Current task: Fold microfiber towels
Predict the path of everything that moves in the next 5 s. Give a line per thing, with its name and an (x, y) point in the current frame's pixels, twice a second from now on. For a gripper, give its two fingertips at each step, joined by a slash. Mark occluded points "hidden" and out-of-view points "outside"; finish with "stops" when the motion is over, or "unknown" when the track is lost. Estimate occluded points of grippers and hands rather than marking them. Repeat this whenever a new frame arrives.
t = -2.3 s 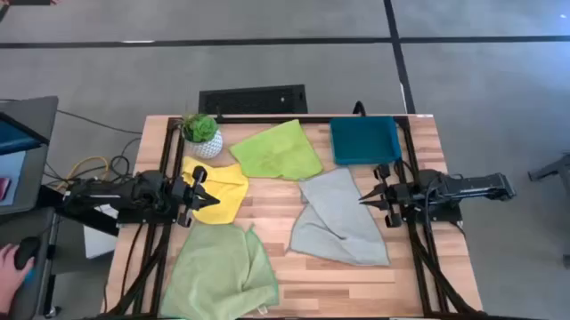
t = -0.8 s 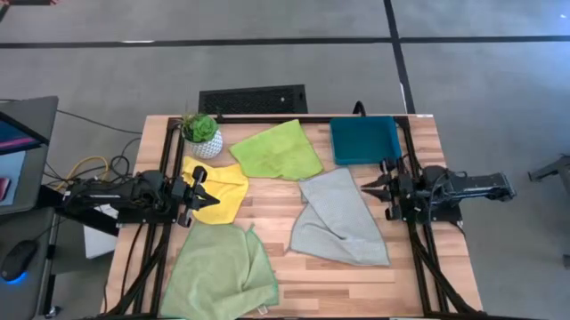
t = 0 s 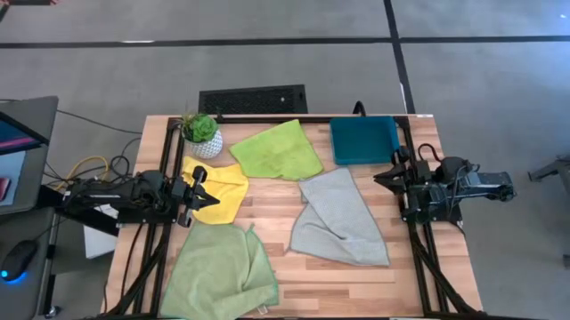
gray microfiber towel: (337, 223) (337, 223) (337, 223) (337, 223) (337, 223) (337, 223) (337, 223) (337, 223) (337, 225) (338, 236) (339, 244)
robot's left gripper: (220, 202)/(220, 202) (222, 192)/(222, 192) (229, 178)/(229, 178) (248, 183)/(248, 183) (249, 185)/(249, 185) stops
robot's right gripper: (375, 179)/(374, 175) (374, 180)/(373, 177) (375, 168)/(375, 168) (362, 180)/(363, 180) (346, 186)/(348, 182) (345, 180)/(352, 176) (343, 179)/(349, 175) (338, 186)/(342, 181) (339, 195)/(343, 190) (342, 217)/(345, 211) (343, 218)/(344, 211)

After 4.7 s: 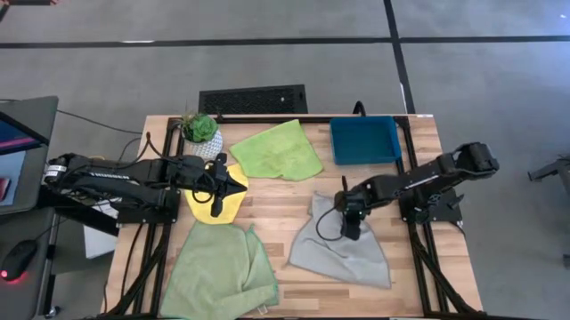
robot's left gripper: (248, 189)/(248, 189) (248, 189)/(248, 189) (248, 189)/(248, 189) (248, 189)/(248, 189) (248, 189)/(248, 189) (247, 189)/(247, 189) (246, 191)/(246, 191) (246, 191)/(246, 191) (255, 192)/(255, 192) (271, 206)/(271, 206) (283, 210)/(282, 214)
robot's right gripper: (345, 227)/(346, 221) (347, 210)/(350, 204) (350, 192)/(355, 187) (350, 189)/(355, 184) (351, 190)/(356, 186) (350, 190)/(355, 186) (346, 192)/(351, 187) (348, 185)/(348, 185) (343, 180)/(343, 180) stops

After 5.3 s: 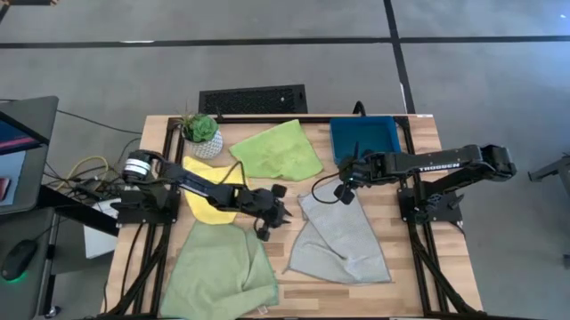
gray microfiber towel: (338, 237) (338, 237) (338, 237) (338, 237) (338, 237) (338, 237) (338, 237) (335, 232) (329, 220) (324, 208) (323, 213)
robot's left gripper: (294, 216)/(292, 221) (303, 217)/(301, 222) (303, 217)/(301, 221) (303, 218)/(301, 223) (305, 217)/(303, 221) (305, 213)/(303, 218) (303, 216)/(303, 216) (296, 213)/(296, 213) (284, 193)/(284, 193) (270, 167)/(270, 167) (270, 185)/(270, 185)
robot's right gripper: (344, 177)/(344, 177) (343, 177)/(343, 177) (343, 177)/(343, 177) (343, 177)/(343, 177) (342, 177)/(342, 176) (342, 177)/(342, 176) (342, 177)/(342, 176) (346, 175)/(346, 175) (351, 169)/(351, 169) (354, 156)/(354, 155) (357, 166)/(357, 166)

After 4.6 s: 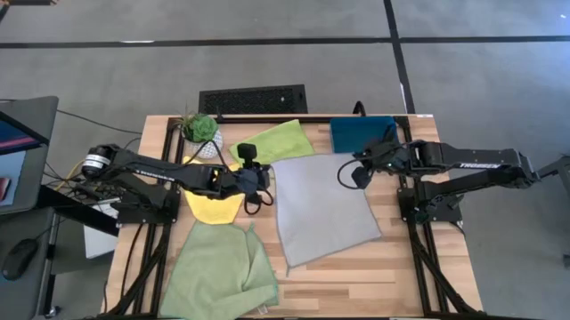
gray microfiber towel: (322, 205) (324, 215) (324, 220) (324, 222) (324, 223) (324, 224) stops
robot's left gripper: (270, 166)/(270, 166) (271, 192)/(271, 192) (272, 216)/(272, 216) (276, 233)/(276, 233) (279, 241)/(279, 241) (285, 243)/(285, 244) (287, 240)/(283, 246) (283, 215)/(281, 223) (275, 204)/(275, 212) (276, 212)/(276, 219) (279, 213)/(278, 221)
robot's right gripper: (354, 155)/(354, 155) (358, 170)/(358, 170) (365, 190)/(365, 190) (367, 207)/(367, 207) (371, 217)/(371, 217) (370, 221)/(371, 219) (367, 225)/(370, 218) (363, 220)/(368, 210) (352, 220)/(355, 210) (350, 218)/(352, 209) (347, 218)/(349, 209)

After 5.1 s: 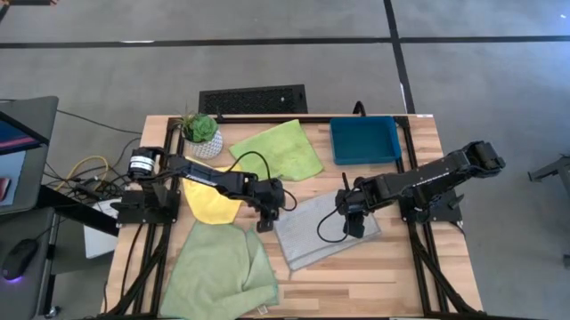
gray microfiber towel: (325, 228) (325, 228) (322, 228) (325, 227) (330, 226) (339, 223) (344, 215) (346, 211) stops
robot's left gripper: (279, 211)/(279, 219) (279, 214)/(279, 222) (277, 217)/(277, 217) (291, 214)/(291, 215) (314, 210)/(314, 210) (328, 204)/(328, 204) (340, 190)/(340, 190) (341, 185)/(341, 185) stops
robot's right gripper: (347, 218)/(349, 209) (347, 218)/(349, 210) (346, 217)/(348, 211) (343, 220)/(344, 214) (343, 217)/(345, 211) (350, 217)/(352, 211) (355, 214)/(357, 208) (356, 214)/(357, 208) (355, 215)/(356, 208) (348, 211)/(352, 198) (346, 205)/(351, 193)

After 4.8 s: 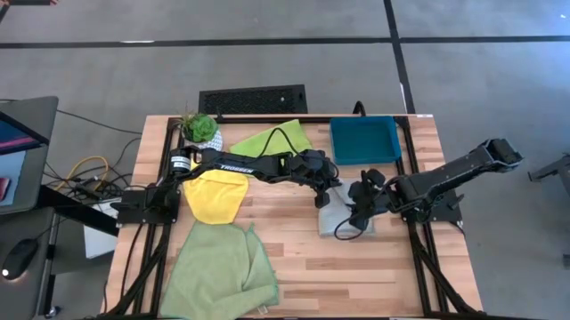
robot's right gripper: (347, 205)/(351, 192) (346, 205)/(350, 193) (346, 202)/(350, 191) (349, 197)/(352, 189) (350, 192)/(350, 192) (349, 198)/(350, 196) (347, 200)/(351, 191) (349, 200)/(351, 194) (350, 200)/(350, 200) (352, 200)/(352, 200) (362, 204)/(363, 204)

